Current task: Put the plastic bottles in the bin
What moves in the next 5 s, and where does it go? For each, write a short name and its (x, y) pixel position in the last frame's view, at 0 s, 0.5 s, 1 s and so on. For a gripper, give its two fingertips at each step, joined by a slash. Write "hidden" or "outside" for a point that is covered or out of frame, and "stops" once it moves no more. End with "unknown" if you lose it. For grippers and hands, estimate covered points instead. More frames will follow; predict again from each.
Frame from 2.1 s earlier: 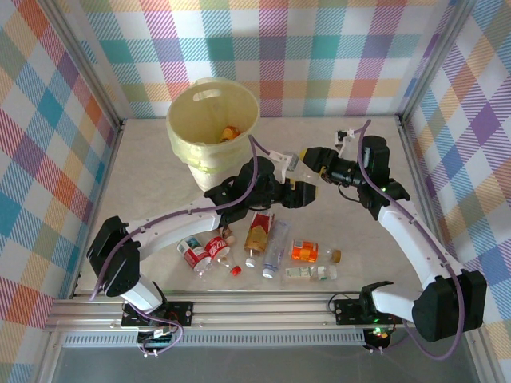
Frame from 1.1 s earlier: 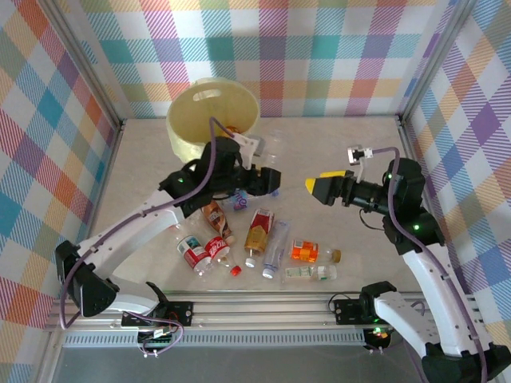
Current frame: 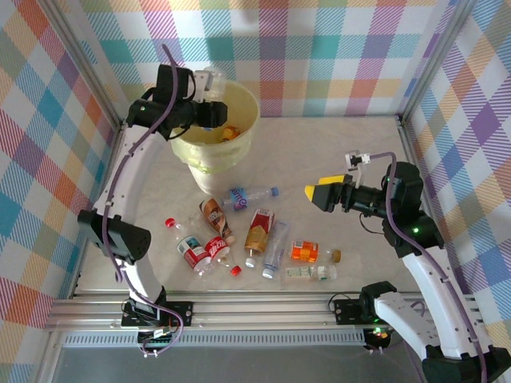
clear unlabeled bottle: (212, 98) (220, 109) (221, 115) hidden (236, 130) stops
robot's left gripper: (203, 108)/(222, 112) (209, 118)/(225, 124) (209, 126)/(226, 132) (208, 122)/(231, 130) (201, 116)/(229, 126) (234, 175)/(252, 192) (257, 199)/(271, 218) stops
robot's right gripper: (308, 182)/(323, 175) (307, 183)/(322, 177) (306, 183)/(322, 178) (306, 184)/(322, 180) (310, 193)/(331, 194) (312, 224)/(337, 226) (307, 239)/(333, 241) (307, 241)/(336, 241) (314, 252)/(344, 255) (309, 262)/(339, 270) (302, 275)/(332, 280)

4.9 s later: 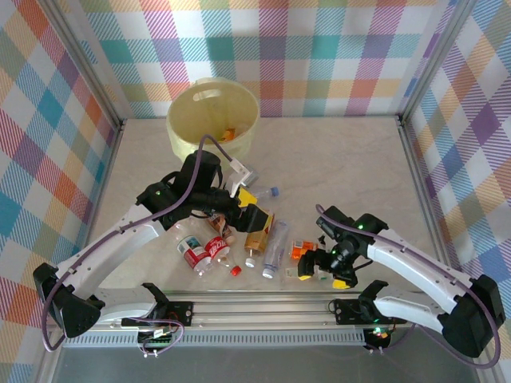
orange-label bottle with gold cap: (314, 252) (314, 252) (315, 239) (335, 217) (365, 204) (381, 207) (382, 207) (374, 203) (348, 182) (316, 170) (309, 168)
clear bottle with white and green label: (310, 273) (309, 272) (307, 255) (307, 239) stops
robot's left gripper: (258, 199)/(271, 219) (258, 199)/(272, 219) (258, 199)/(272, 219) (258, 199)/(272, 219) (258, 199)/(272, 219) (259, 200)/(273, 219) (260, 201)/(274, 219) (261, 201)/(276, 219) (278, 193)/(297, 205) (297, 188)/(317, 196) (307, 183)/(317, 187)
robot's right gripper: (304, 274)/(333, 280) (296, 276)/(324, 281) (291, 252)/(317, 261) (296, 239)/(324, 243) (324, 216)/(354, 220) (365, 186)/(393, 193) (375, 191)/(400, 198) (374, 195)/(389, 200) (352, 168)/(366, 173) (315, 156)/(327, 162) (308, 153)/(317, 159)

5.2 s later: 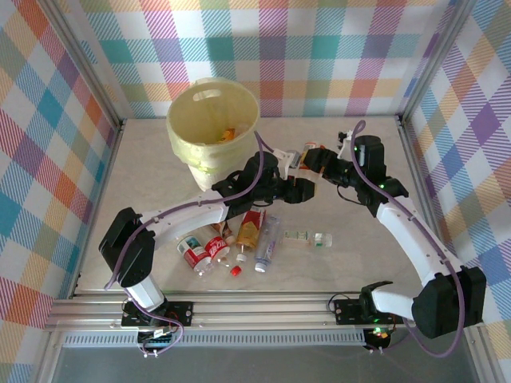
orange-label bottle with gold cap: (308, 167) (289, 150) (269, 132) (239, 115) (217, 117) (212, 135) hidden (210, 139) stops
clear bottle with white and green label: (306, 239) (306, 239) (306, 239) (306, 239) (306, 239) (306, 239) (306, 239) (306, 239) (304, 237) (302, 234) (304, 226)
robot's left gripper: (307, 183)/(317, 187) (295, 179)/(305, 184) (260, 150)/(272, 156) (216, 116)/(232, 120) (210, 124)/(228, 128) (200, 120)/(229, 126) (216, 148)/(242, 163) (245, 181)/(265, 201) (258, 186)/(276, 206) (260, 189)/(278, 210) (264, 198)/(281, 219)
robot's right gripper: (307, 153)/(318, 159) (309, 158)/(329, 164) (305, 186)/(321, 176) (305, 190)/(322, 181) (309, 196)/(332, 194) (300, 207)/(326, 206) (306, 217)/(331, 229) (309, 225)/(328, 245) (300, 219)/(317, 240) (304, 217)/(317, 231) (312, 208)/(321, 214)

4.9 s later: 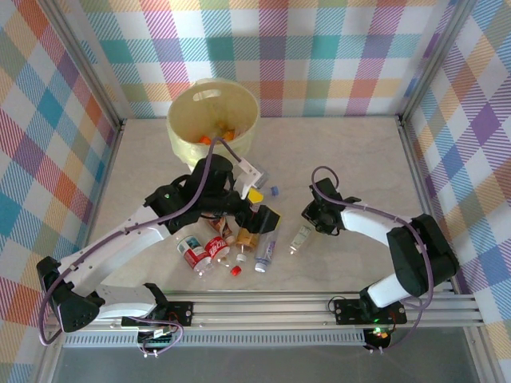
clear bottle with white and green label: (304, 232) (304, 202) (299, 197) (299, 196) (299, 187) (278, 150) (229, 104) (220, 114) (227, 127) (229, 125) (232, 123)
robot's left gripper: (264, 196)/(281, 217) (275, 205)/(292, 221) (286, 200)/(302, 214) (290, 199)/(302, 207) (289, 195)/(300, 201) (269, 155)/(283, 161) (219, 107)/(235, 109) (208, 115)/(225, 116) (203, 118)/(229, 119) (193, 115)/(221, 121) (216, 175)/(239, 183)
robot's right gripper: (311, 211)/(320, 218) (307, 172)/(317, 176) (290, 166)/(300, 169) (289, 164)/(299, 167) (299, 164)/(321, 167) (301, 178)/(325, 174) (297, 186)/(319, 180) (298, 193)/(321, 193) (294, 197)/(317, 204) (283, 205)/(303, 213) (269, 220)/(286, 226)

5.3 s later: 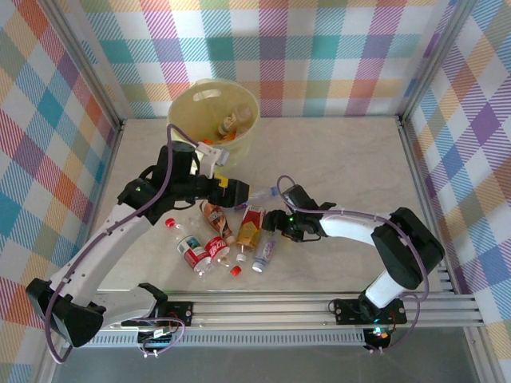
bluish bottle with white cap: (267, 243) (273, 243) (293, 220) (299, 205) (294, 199) (290, 193) (276, 169) (249, 117) (232, 112) (218, 111) (219, 126)
robot's left gripper: (228, 178)/(250, 189) (240, 185)/(261, 198) (258, 197)/(277, 207) (282, 200)/(297, 209) (297, 210)/(308, 217) (296, 210)/(305, 216) (275, 186)/(286, 193) (244, 131)/(258, 135) (219, 108)/(233, 110) (214, 118)/(231, 119) (211, 114)/(234, 116)
robot's right gripper: (266, 223)/(283, 229) (272, 221)/(285, 226) (294, 193)/(308, 197) (297, 175)/(310, 178) (299, 172)/(311, 176) (301, 171)/(320, 178) (313, 183)/(338, 178) (321, 190)/(347, 183) (320, 189)/(348, 183) (316, 192)/(344, 189) (306, 193)/(332, 194)

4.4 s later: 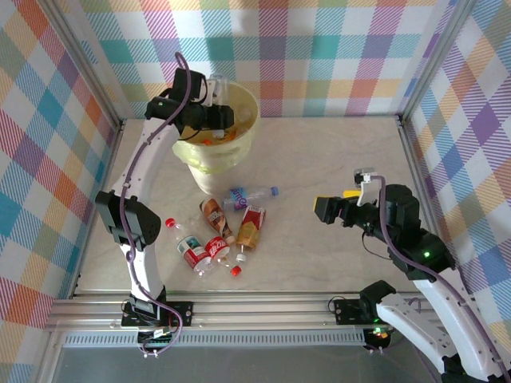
bluish bottle with white cap: (218, 108) (218, 123) (219, 132) stops
bottle with gold and red label: (249, 231) (249, 231) (249, 231) (249, 231) (249, 231) (249, 232) (250, 232) (273, 233) (293, 220) (300, 213) (303, 213)
robot's left gripper: (216, 118)/(230, 119) (211, 117)/(233, 118) (208, 120)/(234, 127) (214, 182)/(235, 191) (217, 194)/(234, 207) (215, 196)/(230, 212) (215, 197)/(231, 213) (218, 197)/(234, 212) (235, 208)/(253, 221) (273, 216)/(292, 228) (298, 208)/(314, 217)
robot's right gripper: (320, 191)/(348, 188) (308, 194)/(334, 194) (300, 193)/(324, 198) (280, 204)/(303, 213) (252, 207)/(277, 214) (244, 208)/(270, 214) (246, 209)/(269, 215) (268, 210)/(287, 214) (296, 191)/(315, 197) (293, 181)/(311, 185) (300, 179)/(318, 184)

